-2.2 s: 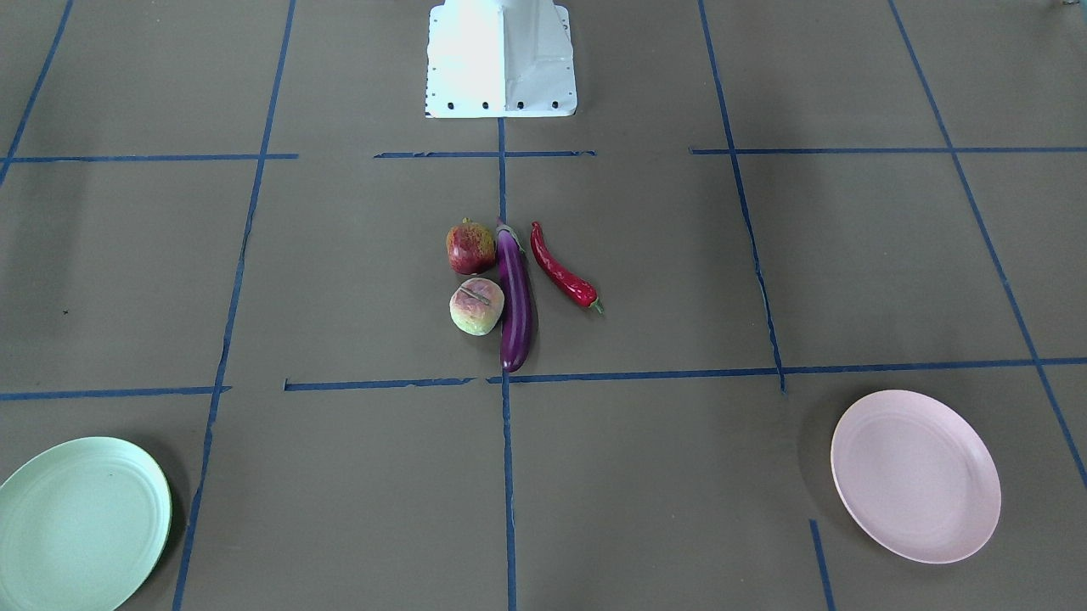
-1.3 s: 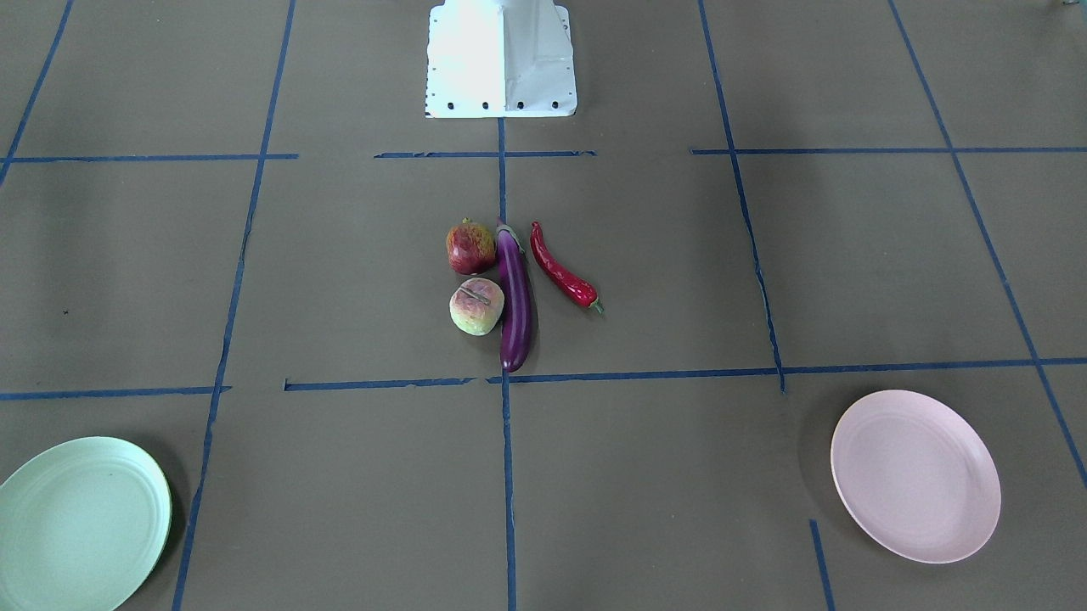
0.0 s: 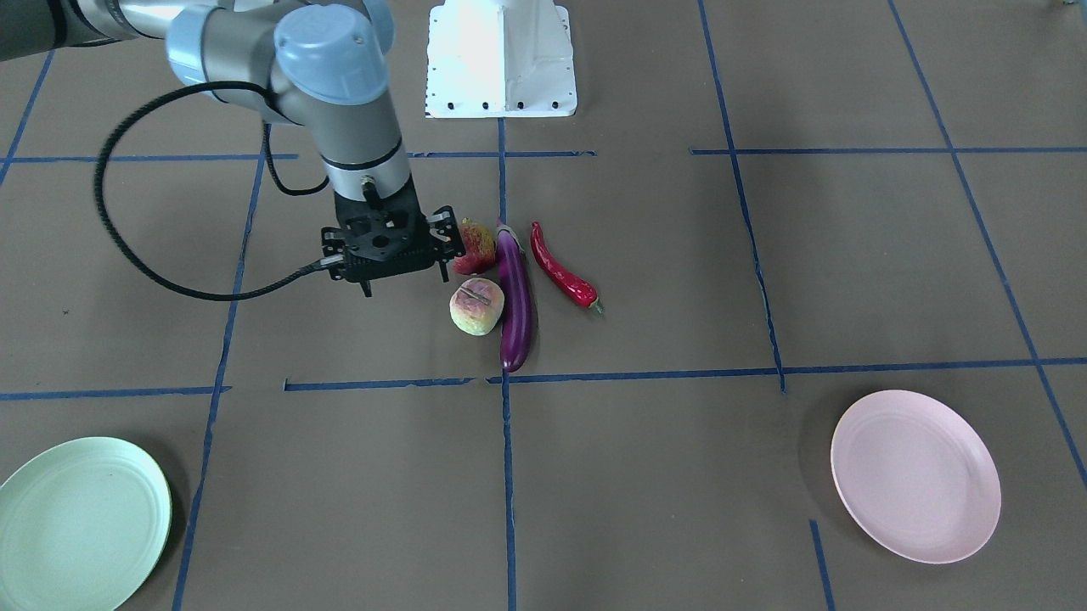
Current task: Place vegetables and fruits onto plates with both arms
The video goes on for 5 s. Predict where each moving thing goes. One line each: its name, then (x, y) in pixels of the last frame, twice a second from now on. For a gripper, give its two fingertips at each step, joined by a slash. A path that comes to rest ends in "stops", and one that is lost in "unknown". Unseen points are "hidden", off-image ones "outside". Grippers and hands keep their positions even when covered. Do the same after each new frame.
pale green-pink peach: (476, 305) (476, 305) (466, 315) (455, 326) (384, 363) (200, 452) (82, 505) (73, 499) (64, 493) (57, 489) (55, 490)
robot's right gripper: (439, 279)/(368, 292) (507, 309)/(443, 319) (508, 305)/(449, 314) (500, 308)/(449, 315) (437, 355)/(379, 367) (223, 453)/(152, 478) (99, 494)/(30, 521) (84, 485)/(13, 511) (108, 483)/(25, 510) (202, 412)/(118, 432) (378, 294)/(305, 304)

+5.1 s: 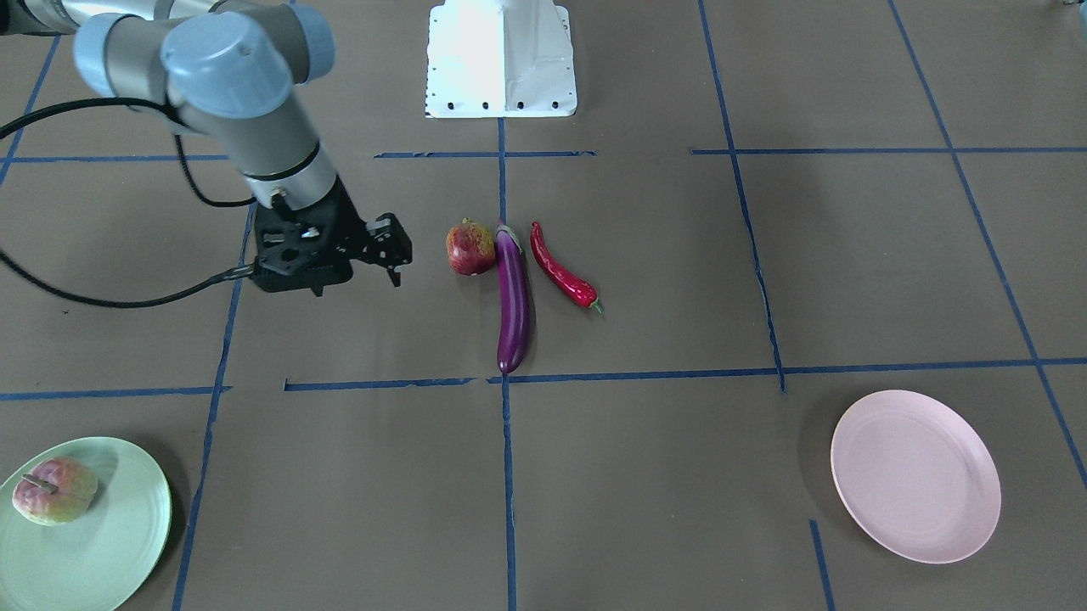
red pomegranate: (470, 248) (470, 248) (470, 248) (459, 262) (449, 276) (390, 322) (284, 399) (178, 476) (116, 520) stops
robot's left gripper: outside outside outside outside outside outside outside outside outside outside (1007, 268)/(935, 250)
robot's right gripper: (394, 284)/(322, 293) (485, 244)/(422, 250) (509, 251)/(449, 254) (497, 250)/(440, 254) (489, 257)/(444, 260) (411, 333)/(356, 340) (220, 471)/(154, 487) (138, 516)/(70, 534) (121, 515)/(32, 537) (11, 479)/outside outside

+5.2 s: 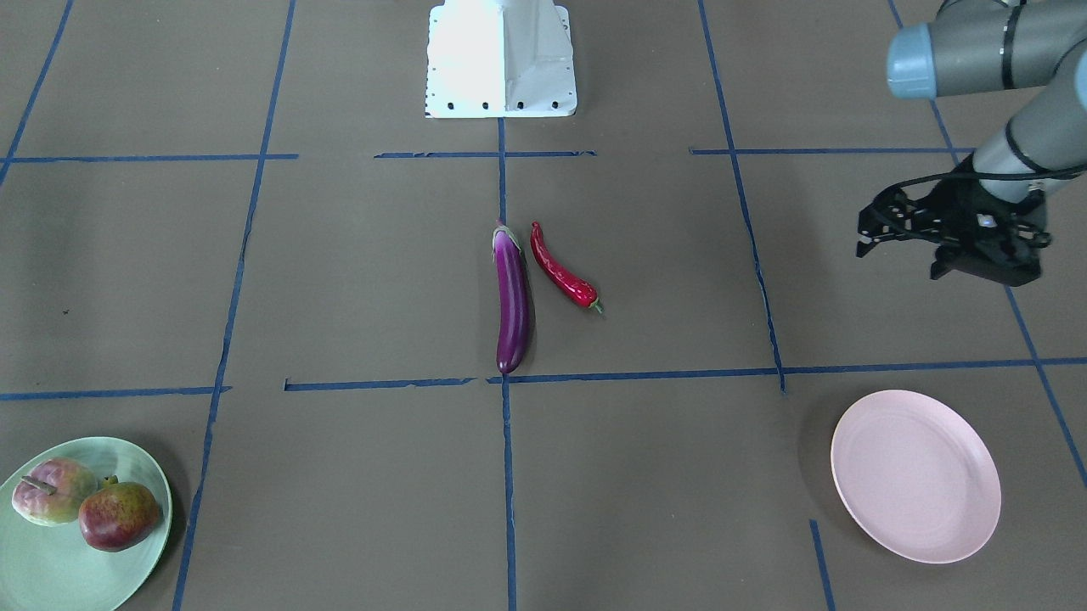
purple eggplant: (511, 299) (511, 299) (511, 299) (511, 299) (525, 312) (541, 326) (574, 347) (762, 426) (828, 444) (890, 460) (907, 465)
robot's left gripper: (929, 274)/(861, 254) (752, 265)/(688, 250) (611, 289)/(550, 287) (560, 303)/(501, 303) (537, 297)/(499, 297) (527, 293)/(500, 293) (573, 335)/(552, 337) (790, 418)/(767, 421) (905, 455)/(883, 455) (919, 454)/(858, 453) (852, 397)/(782, 401)

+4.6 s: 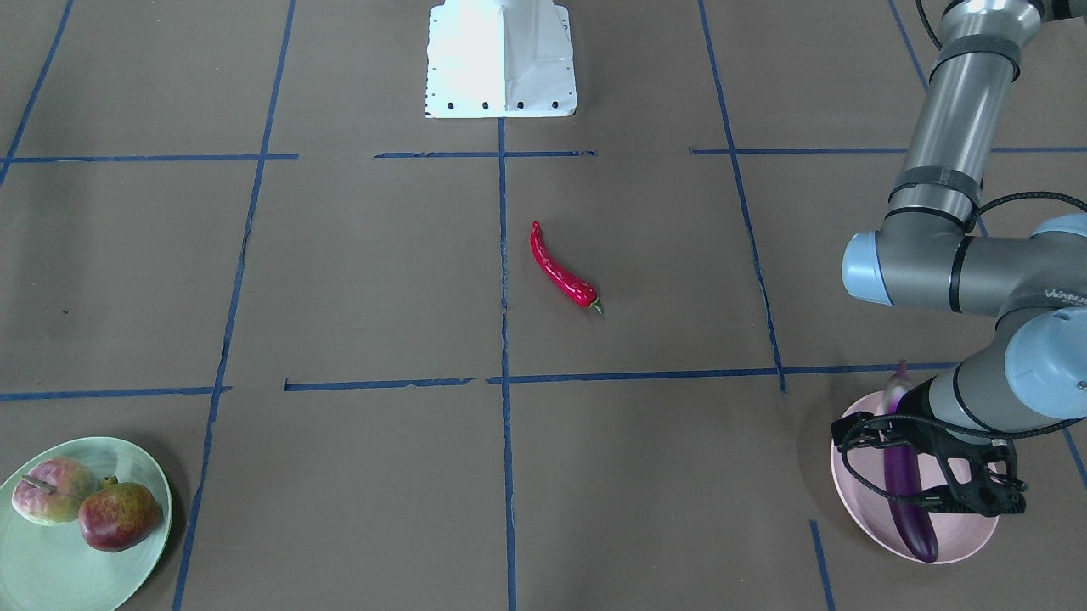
red chili pepper: (564, 273) (564, 273) (564, 274) (563, 275) (563, 276) (583, 285) (677, 325) (811, 391) (856, 422) (857, 436) (859, 450)
robot's left gripper: (913, 448)/(843, 446) (801, 357)/(733, 363) (649, 256)/(594, 274) (600, 243)/(553, 268) (588, 272)/(546, 295) (577, 290)/(563, 296) (664, 328)/(648, 331) (834, 406)/(816, 406) (875, 461)/(857, 461) (926, 467)/(865, 469) (1005, 414)/(928, 409)

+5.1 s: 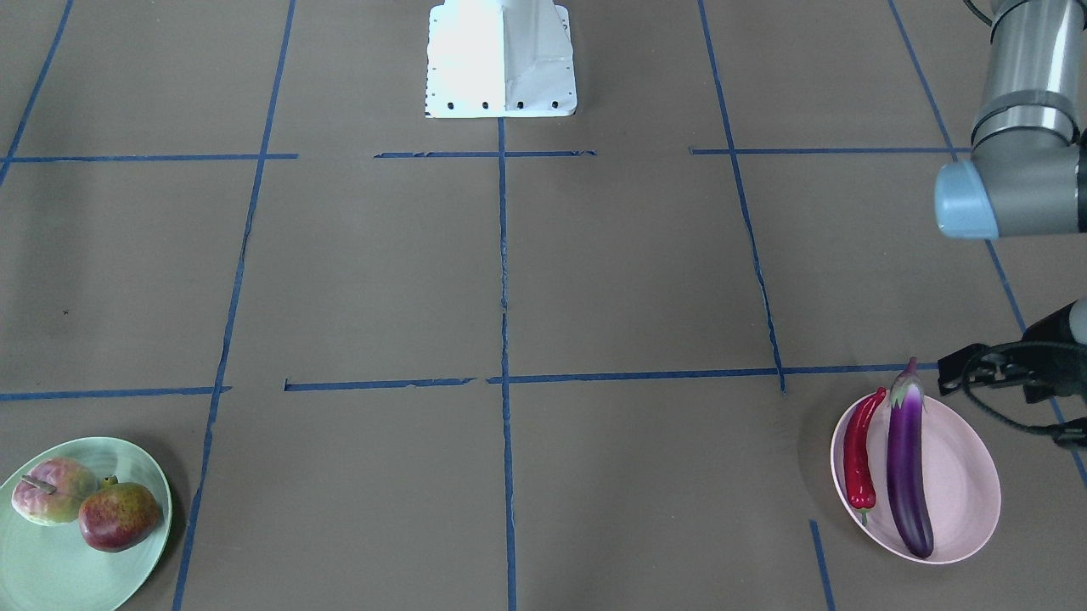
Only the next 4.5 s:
robot's left gripper: (1017, 401)/(939, 395) outside/(1037, 243) outside outside/(1084, 143) outside/(1077, 141) stops

